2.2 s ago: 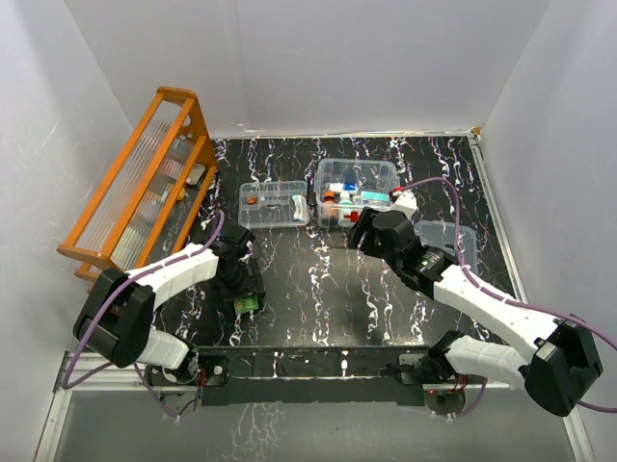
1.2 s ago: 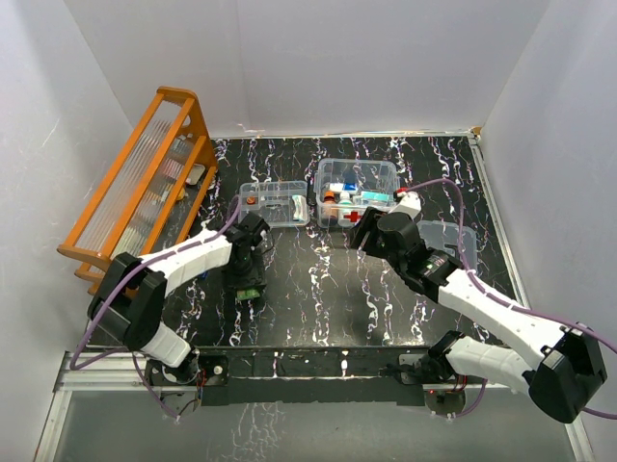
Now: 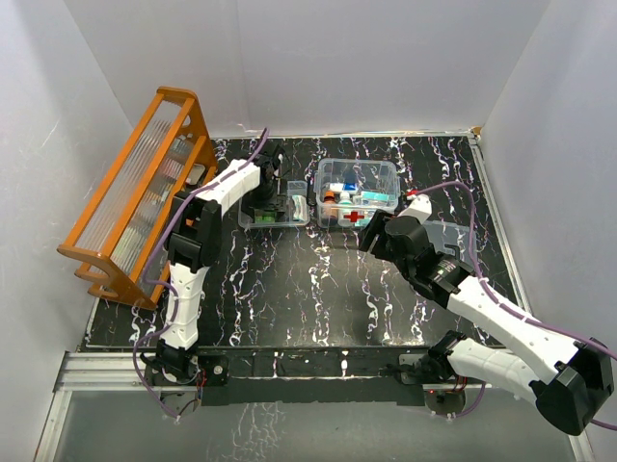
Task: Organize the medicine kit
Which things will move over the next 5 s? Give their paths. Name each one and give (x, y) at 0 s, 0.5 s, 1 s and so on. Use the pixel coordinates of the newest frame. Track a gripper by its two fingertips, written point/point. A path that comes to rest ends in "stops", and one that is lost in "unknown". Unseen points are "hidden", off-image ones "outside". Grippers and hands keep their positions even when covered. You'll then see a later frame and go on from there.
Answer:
small green medicine box: (265, 217) (265, 217) (264, 222) (261, 234) (265, 253) (274, 277) (274, 277) (274, 277) (274, 278) (273, 279) (280, 261)
clear compartment tray: (274, 204) (274, 204) (273, 209) (272, 222) (276, 241) (283, 264) (283, 265) (283, 265) (284, 265) (284, 267) (292, 251)
robot's left gripper: (253, 217)/(276, 218) (244, 215)/(264, 215) (236, 221)/(245, 220) (237, 236)/(239, 235) (236, 266)/(239, 266) (238, 278)/(250, 277) (218, 245)/(234, 241) (214, 236)/(231, 230) (211, 224)/(229, 217) (207, 212)/(232, 203) (216, 203)/(250, 193)
robot's right gripper: (361, 233)/(383, 238) (358, 230)/(381, 236) (357, 231)/(379, 237) (357, 231)/(379, 236) (341, 237)/(363, 238) (295, 264)/(311, 253) (281, 270)/(292, 256) (279, 266)/(284, 257) (280, 270)/(284, 261) (281, 269)/(284, 262) (289, 251)/(293, 244)

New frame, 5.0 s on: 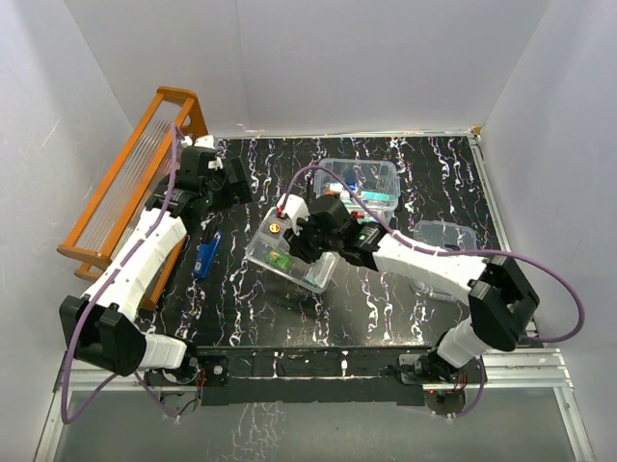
small green medicine box: (281, 260) (316, 258) (338, 260) (342, 258) (339, 256) (322, 253) (306, 248) (297, 248) (291, 250) (287, 252) (286, 253)
clear compartment tray: (292, 250) (330, 256) (355, 261) (358, 260) (354, 258) (336, 251) (319, 243) (308, 239) (301, 239) stops
clear first-aid box with red cross: (357, 193) (357, 193) (357, 193) (355, 196) (330, 217) (309, 237) (297, 249) stops
robot's left gripper: (218, 202)/(252, 193) (283, 184)/(304, 181) (313, 192)/(330, 190) (312, 194)/(318, 194) (288, 213)/(294, 213) (258, 239)/(264, 240) (245, 233)/(261, 234) (217, 214)/(234, 210) (221, 213)/(238, 209) stops
robot's right gripper: (290, 251)/(295, 244) (333, 253)/(339, 247) (355, 256)/(363, 251) (357, 254)/(365, 250) (355, 252)/(363, 247) (336, 247)/(343, 241) (317, 237)/(322, 230) (304, 234)/(307, 226) (297, 240)/(300, 233) stops

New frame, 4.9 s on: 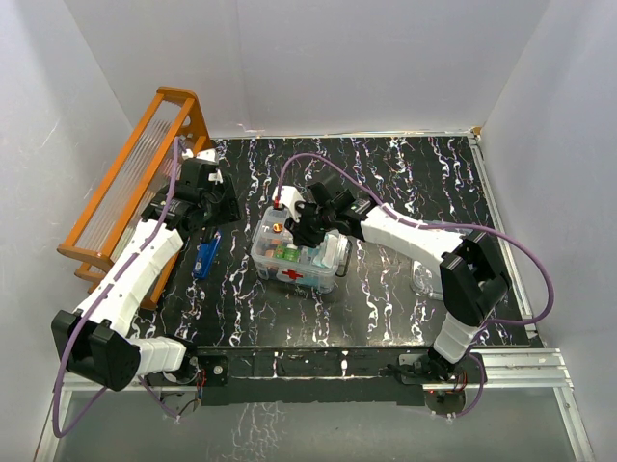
clear lid with black handle: (444, 261) (444, 261) (444, 261) (444, 261) (444, 261) (444, 261) (444, 260) (433, 257) (394, 254) (387, 255) (385, 254)
robot's left gripper: (223, 216)/(240, 212) (224, 216)/(241, 212) (223, 216)/(242, 212) (225, 216)/(244, 212) (227, 221)/(246, 217) (228, 219)/(247, 215) (230, 219)/(250, 216) (232, 219)/(252, 216) (236, 217)/(256, 215) (237, 216)/(257, 214) (240, 213)/(260, 211)
robot's right gripper: (294, 242)/(296, 235) (293, 241)/(296, 234) (294, 240)/(301, 225) (309, 213)/(327, 198) (393, 207)/(423, 212) (437, 239)/(467, 259) (433, 241)/(454, 255) (424, 235)/(445, 250) (383, 239)/(399, 248) (399, 242)/(425, 253) (398, 250)/(420, 259)

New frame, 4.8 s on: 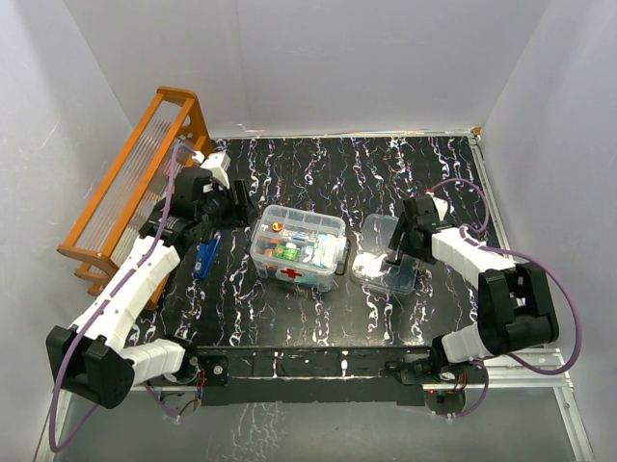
clear lid with black handle: (387, 255) (383, 253) (381, 252) (380, 250) (379, 243) (378, 237) (378, 234) (379, 232) stops
robot's left gripper: (239, 214)/(258, 212) (249, 212)/(267, 211) (280, 207)/(298, 206) (317, 195)/(336, 194) (329, 201)/(350, 198) (342, 214)/(363, 210) (356, 214)/(362, 211) (357, 211)/(365, 207) (358, 214)/(364, 208) (361, 207)/(366, 196) (359, 219)/(366, 211)
robot's right gripper: (397, 248)/(422, 257) (397, 249)/(419, 259) (395, 247)/(413, 255) (399, 247)/(416, 255) (400, 241)/(417, 250) (395, 233)/(411, 241) (393, 229)/(408, 237) (392, 227)/(408, 234) stops

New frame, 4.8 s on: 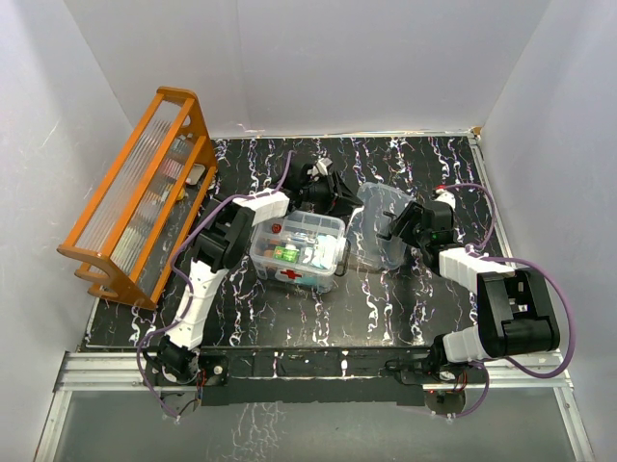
clear lid with black handle: (379, 227) (378, 229) (377, 215) (376, 185) (373, 149) (359, 139) (349, 121) (340, 107) (335, 104) (332, 112) (326, 128)
robot's left gripper: (358, 213)/(364, 206) (361, 221)/(366, 218) (369, 207)/(374, 205) (368, 178)/(372, 176) (359, 133)/(362, 130) (349, 112)/(351, 108) (336, 96)/(337, 92) (323, 84)/(323, 79) (311, 84)/(312, 78) (307, 106)/(309, 91) (288, 135)/(293, 115)
robot's right gripper: (392, 224)/(407, 232) (390, 225)/(405, 232) (395, 204)/(419, 215) (400, 184)/(422, 198) (392, 173)/(404, 193) (398, 161)/(397, 184) (375, 165)/(372, 187) (353, 145)/(347, 167) (356, 133)/(350, 144) (359, 131)/(356, 136) (358, 132)/(356, 136)

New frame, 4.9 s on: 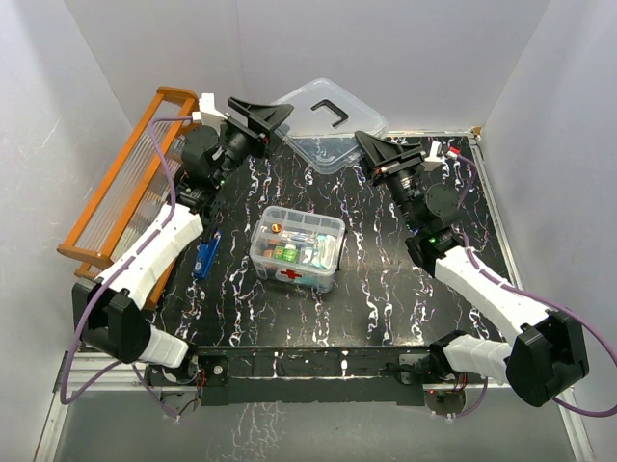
clear lid with black handle: (327, 125) (320, 143) (312, 161) (324, 172) (334, 173) (342, 180) (323, 176) (305, 179) (286, 201) (284, 218) (292, 227)
robot's left gripper: (288, 126)/(292, 106) (278, 196)/(293, 184) (309, 238)/(325, 240) (338, 253)/(350, 256) (339, 252)/(356, 256) (348, 259)/(361, 263) (335, 244)/(350, 256) (276, 204)/(299, 215) (225, 186)/(252, 182) (218, 205)/(248, 191) (236, 226)/(263, 214)
robot's right gripper: (358, 131)/(356, 136) (353, 138)/(353, 141) (338, 148)/(338, 151) (343, 157)/(344, 160) (349, 159)/(350, 162) (354, 165)/(356, 168) (345, 158)/(346, 161) (327, 161)/(328, 163) (298, 177)/(299, 179) (306, 199)/(307, 201) (319, 206)/(320, 209)

